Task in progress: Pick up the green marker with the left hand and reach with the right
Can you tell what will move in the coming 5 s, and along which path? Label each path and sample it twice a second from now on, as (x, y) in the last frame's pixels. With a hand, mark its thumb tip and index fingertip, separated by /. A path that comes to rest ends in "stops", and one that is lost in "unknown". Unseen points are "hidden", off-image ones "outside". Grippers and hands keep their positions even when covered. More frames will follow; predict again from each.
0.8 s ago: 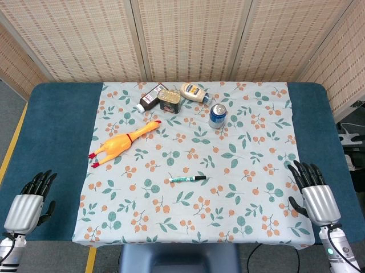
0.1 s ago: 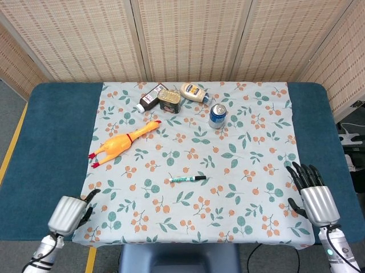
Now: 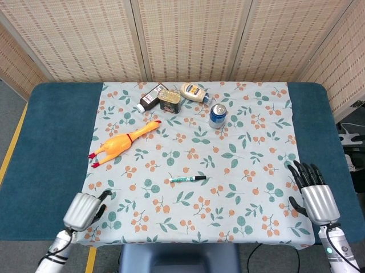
green marker: (187, 179) (187, 179) (187, 179) (187, 179) (186, 183) (186, 186) (183, 183) (180, 183) (184, 182) (190, 183) (190, 182)
black marker cap: (200, 177) (200, 177) (200, 177) (200, 177) (198, 184) (197, 191) (196, 187) (194, 185) (198, 184) (204, 184) (205, 184)
left robot hand: (105, 205)/(111, 193) (142, 196)/(147, 186) (164, 189)/(169, 179) (174, 186)/(179, 175) (177, 185)/(180, 175) (175, 184)/(179, 175) (170, 182)/(173, 175) (166, 183)/(168, 177) (170, 183)/(171, 178) (175, 184)/(177, 179) (175, 184)/(177, 178)
right robot hand: (290, 197)/(288, 165) (291, 196)/(288, 164) (292, 195)/(290, 163) (293, 195)/(292, 164) (294, 196)/(292, 164) (289, 196)/(287, 165) (262, 197)/(258, 169) (228, 198)/(223, 176) (211, 191)/(208, 175) (206, 188)/(206, 179) (207, 187)/(207, 180)

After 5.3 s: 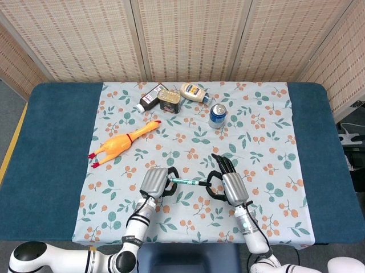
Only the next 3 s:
green marker: (190, 182) (190, 183) (188, 182) (183, 178) (178, 176) (171, 180) (171, 184)
black marker cap: (205, 184) (204, 184) (206, 184) (213, 181) (222, 183) (227, 186) (235, 191)
left robot hand: (176, 183)/(177, 178) (176, 183)/(177, 178) (175, 182)/(177, 177) (172, 179)/(174, 173) (168, 177)/(170, 172) (162, 181)/(163, 176) (164, 186)/(167, 173)
right robot hand: (207, 187)/(208, 181) (206, 187)/(208, 182) (207, 186)/(209, 181) (215, 184)/(217, 179) (224, 186)/(226, 181) (229, 188)/(230, 183) (235, 196)/(232, 173)

